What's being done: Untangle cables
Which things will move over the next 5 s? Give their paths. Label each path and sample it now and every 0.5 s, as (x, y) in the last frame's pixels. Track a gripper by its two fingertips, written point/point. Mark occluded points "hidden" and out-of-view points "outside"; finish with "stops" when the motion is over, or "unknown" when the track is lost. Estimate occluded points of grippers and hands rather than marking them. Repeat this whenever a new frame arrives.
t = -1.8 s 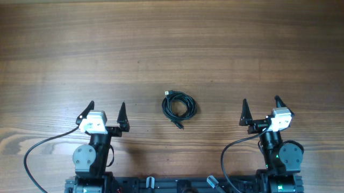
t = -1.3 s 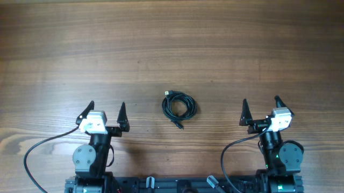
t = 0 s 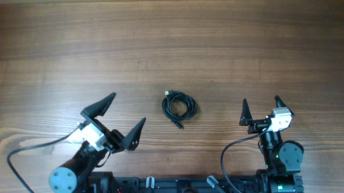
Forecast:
black USB cable: (179, 105) (179, 105) (179, 105) (179, 105) (179, 105) (179, 105) (179, 105) (182, 102) (182, 102) (182, 102) (180, 80)
thick black cable: (180, 109) (180, 109) (180, 109) (180, 109) (180, 109) (180, 109) (180, 109) (182, 107) (182, 107) (182, 107) (180, 86)
thin black cable: (179, 107) (179, 107) (179, 107) (179, 107) (179, 107) (179, 107) (179, 107) (182, 105) (182, 105) (182, 105) (181, 84)
robot's left gripper: (115, 93)/(143, 117) (126, 72)/(148, 80) (108, 86)/(133, 79) (136, 107)/(160, 96) (145, 106)/(171, 95) (156, 110)/(176, 102) (163, 116)/(174, 111) (168, 111)/(174, 108) (163, 108)/(171, 103) (165, 119)/(181, 113) (164, 87)/(169, 84)

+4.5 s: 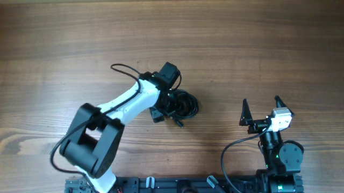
black USB cable: (182, 102) (180, 80) (180, 81) (181, 77) (182, 66) (184, 58) (192, 63) (200, 69) (205, 76) (205, 75) (206, 78)
thick black cable: (182, 107) (180, 86) stops
thin black cable: (182, 105) (181, 84) stops
robot's left gripper: (165, 119)/(181, 113) (164, 87)/(169, 84) (164, 88)/(171, 84) (167, 87)/(167, 87) (168, 84)/(168, 84) (168, 65)/(168, 65) (167, 65)/(167, 65) (186, 68)/(186, 68) (191, 72)/(191, 72) stops
robot's right gripper: (245, 100)/(275, 96) (245, 100)/(275, 96) (245, 100)/(275, 96) (245, 100)/(275, 96) (245, 100)/(275, 96) (245, 100)/(275, 96) (237, 106)/(256, 93) (222, 73)/(231, 70) (220, 75)/(226, 76) (220, 72)/(226, 72) (222, 74)/(225, 75)

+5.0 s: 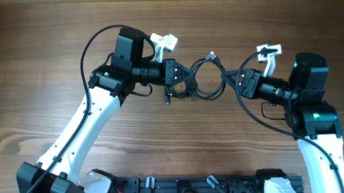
black USB cable: (206, 78) (206, 74) (202, 60) (194, 53) (192, 53) (189, 58) (186, 56) (236, 47) (215, 38) (204, 45) (190, 43)
robot's left gripper: (192, 74)/(192, 74) (188, 74)/(197, 74) (163, 71)/(175, 66) (124, 66)/(125, 64) (122, 67)/(133, 45) (116, 58)/(126, 36) (118, 35)/(120, 13) (122, 39)/(120, 19) (145, 53)/(150, 30) (167, 58)/(172, 35) (181, 62)/(181, 30)
robot's right gripper: (222, 74)/(225, 75) (225, 66)/(225, 66) (227, 49)/(227, 49) (228, 46)/(228, 46) (230, 44)/(230, 44) (228, 49)/(228, 49) (226, 54)/(226, 54) (253, 38)/(253, 38) (241, 25)/(241, 25) (221, 27)/(221, 27) (204, 32)/(204, 32)

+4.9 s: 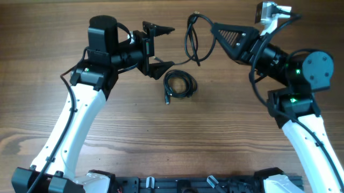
black USB cable: (193, 42) (176, 47) (161, 59) (146, 71) (153, 73) (155, 72) (188, 51) (221, 29) (266, 32) (294, 42) (300, 47)
robot's left gripper: (174, 62)/(174, 30) (182, 52)/(178, 20) (162, 36)/(162, 36) (128, 46)/(128, 46) (148, 39)/(148, 39) (152, 46)/(152, 46) (96, 59)/(96, 58) (101, 75)/(101, 53) (113, 76)/(122, 52) (116, 77)/(126, 53) (120, 77)/(131, 53)
robot's right gripper: (212, 28)/(212, 28) (192, 40)/(192, 40) (204, 33)/(204, 33) (233, 36)/(235, 38) (165, 89)/(172, 78) (156, 91)/(159, 87) (202, 70)/(202, 70) (231, 30)/(231, 30) (284, 21)/(284, 21) (324, 17)/(339, 23) (293, 40)/(314, 53)

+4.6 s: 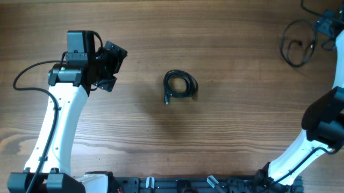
black USB cable: (298, 44) (300, 47) (304, 45) (313, 34) (313, 34) (302, 27) hidden hidden (299, 18) stops
robot's left gripper: (116, 77)/(126, 53) (120, 77)/(131, 53) (120, 77)/(131, 53) (119, 77)/(130, 53) (119, 77)/(130, 53) (119, 77)/(130, 53) (119, 77)/(130, 53) (119, 79)/(131, 55) (117, 76)/(133, 55) (111, 83)/(130, 64) (104, 96)/(124, 77)
robot's right gripper: (326, 24)/outside (294, 46)/(315, 58) (326, 32)/(326, 32) (319, 28)/(333, 36) (323, 23)/(343, 35) (305, 27)/(305, 27) (333, 4)/(333, 4) (294, 8)/(311, 26) (313, 4)/(328, 26) (224, 37)/(248, 41) (169, 87)/(180, 83)

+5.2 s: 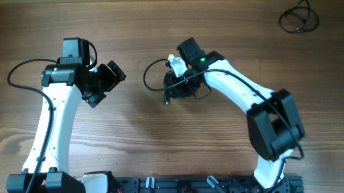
thick black cable: (180, 86) (179, 85) (181, 86) (181, 72) (184, 53) (187, 42) (181, 49) (174, 60) (181, 63) (176, 56) (162, 33)
robot's left gripper: (105, 95)/(124, 77) (105, 95)/(124, 77) (105, 95)/(124, 76) (105, 95)/(124, 76) (105, 94)/(124, 76) (105, 94)/(124, 76) (136, 69)/(152, 61) (151, 66)/(165, 67) (151, 64)/(151, 64) (157, 33)/(157, 33) (142, 15)/(142, 15)
robot's right gripper: (167, 94)/(176, 90) (170, 93)/(177, 89) (173, 91)/(173, 91) (170, 63)/(171, 63) (172, 18)/(172, 18) outside (181, 26)/(181, 26) (167, 26)/(167, 26) (211, 26)/(224, 33) (205, 60)/(234, 61) (188, 76)/(209, 59)

